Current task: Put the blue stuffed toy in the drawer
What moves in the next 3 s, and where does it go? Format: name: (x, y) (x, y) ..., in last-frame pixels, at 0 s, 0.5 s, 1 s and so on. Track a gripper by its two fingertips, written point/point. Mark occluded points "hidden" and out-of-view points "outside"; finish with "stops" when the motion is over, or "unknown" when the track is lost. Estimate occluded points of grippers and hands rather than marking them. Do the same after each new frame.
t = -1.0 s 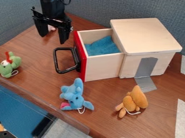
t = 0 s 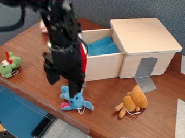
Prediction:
blue stuffed toy: (75, 97) (75, 97) (76, 97) (82, 84) (93, 57) (96, 50) (98, 46)
black robot gripper: (52, 84)/(72, 97) (55, 95)/(74, 108) (60, 101)/(69, 107) (67, 89)/(72, 92) (78, 62)/(84, 65) (84, 54)/(89, 56) (87, 50)/(92, 52)

